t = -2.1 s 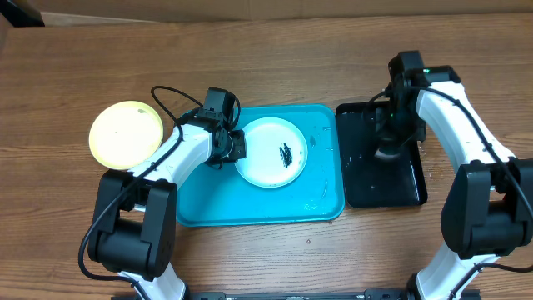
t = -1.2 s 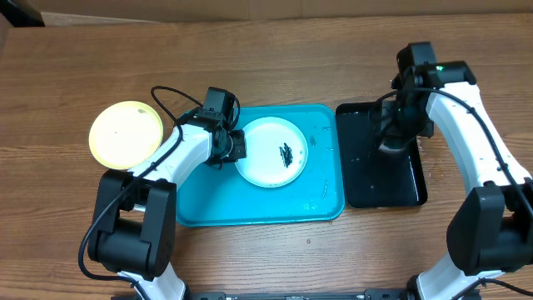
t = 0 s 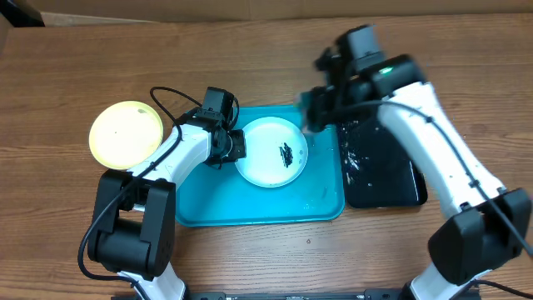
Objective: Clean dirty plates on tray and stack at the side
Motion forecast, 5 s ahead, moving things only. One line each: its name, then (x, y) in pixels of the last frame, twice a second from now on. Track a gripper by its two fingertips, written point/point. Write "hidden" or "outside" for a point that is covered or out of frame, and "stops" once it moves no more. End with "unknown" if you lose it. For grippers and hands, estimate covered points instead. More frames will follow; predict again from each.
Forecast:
green sponge: (306, 113) (278, 138) (286, 154) (288, 165) (272, 159) (285, 137) (324, 128) (363, 136) hidden hidden hidden
robot's right gripper: (311, 119)/(312, 119) (288, 140)/(288, 140) (292, 150)/(292, 150) (294, 161)/(294, 161) (274, 160)/(274, 161) (269, 137)/(269, 137) (344, 136)/(344, 136) (345, 125)/(345, 125) (276, 146)/(276, 146) (283, 144)/(283, 144) (291, 152)/(291, 152)

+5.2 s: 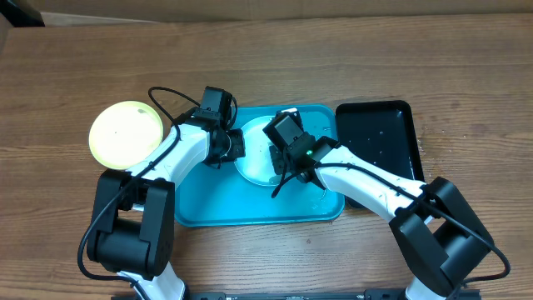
green sponge: hidden hidden hidden hidden hidden hidden (300, 111) (352, 134) (375, 151) stops
robot's right gripper: (290, 154)/(290, 154) (288, 154)/(288, 154) (290, 156)/(290, 156) (288, 152)/(288, 152) (292, 155)/(292, 155) (287, 142)/(287, 142) (303, 116)/(303, 116) (380, 137)/(380, 137) (380, 158)/(384, 158) (377, 158)/(404, 158) (419, 120)/(462, 131)

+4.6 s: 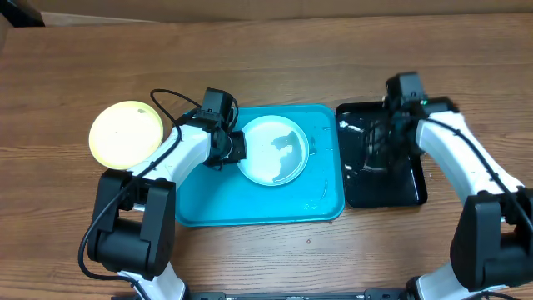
light blue plate: (273, 150) (276, 156) (276, 120) (320, 112) (361, 118) (382, 131) (383, 139) (381, 138) (372, 140) (336, 134) (213, 104)
robot's left gripper: (234, 156)/(237, 156) (239, 160)/(239, 160) (237, 123)/(237, 123) (282, 106)/(282, 106) (327, 109)/(327, 110) (354, 127)/(355, 127) (356, 129)/(356, 129) (356, 128)/(356, 128) (352, 134)/(352, 134) (302, 123)/(302, 123) (162, 118)/(162, 118)
robot's right gripper: (379, 146)/(407, 146) (427, 121)/(470, 134) stops

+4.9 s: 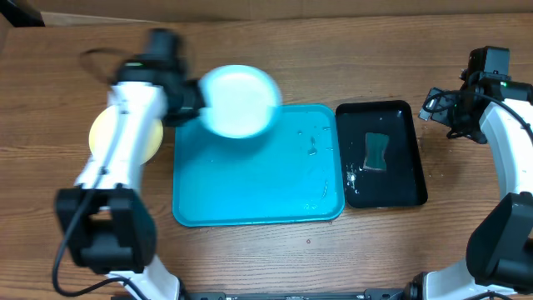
light blue plate: (239, 101) (108, 118) (109, 142) (107, 143) (106, 149) (106, 152) (102, 150) (112, 132) (121, 133) stops
robot's left gripper: (192, 114)/(192, 114) (82, 147)/(82, 147) (80, 168)/(80, 168) (76, 169)/(76, 169) (75, 174)/(75, 174) (73, 177)/(73, 176) (72, 174)/(72, 174) (85, 158)/(85, 158) (97, 160)/(108, 145) (118, 113)/(146, 90) (157, 105)/(189, 88)

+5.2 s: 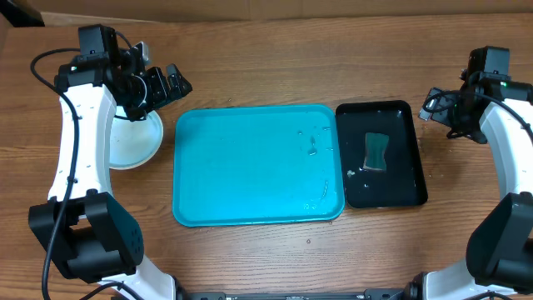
robot's left gripper: (158, 105)/(190, 88) (158, 105)/(190, 88) (158, 105)/(190, 88) (157, 105)/(189, 88) (157, 105)/(189, 88) (157, 105)/(189, 88) (157, 105)/(189, 88) (157, 105)/(189, 88) (136, 83)/(178, 70) (102, 143)/(158, 134) (94, 172)/(155, 173)
robot's right gripper: (428, 121)/(470, 135) (397, 116)/(441, 119) (438, 27)/(503, 37) (528, 150)/outside (442, 150)/(497, 154) (407, 166)/(452, 173) stops

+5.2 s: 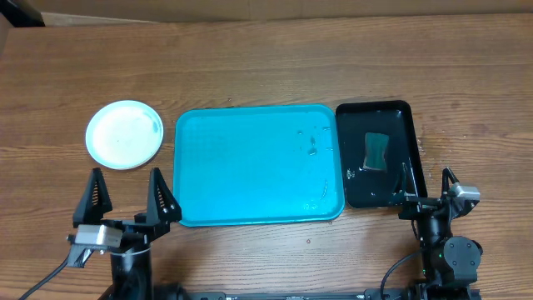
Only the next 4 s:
robot's left gripper: (104, 166)/(159, 166) (125, 165)/(170, 163) (142, 176)/(180, 169) (144, 179)/(186, 174) stops

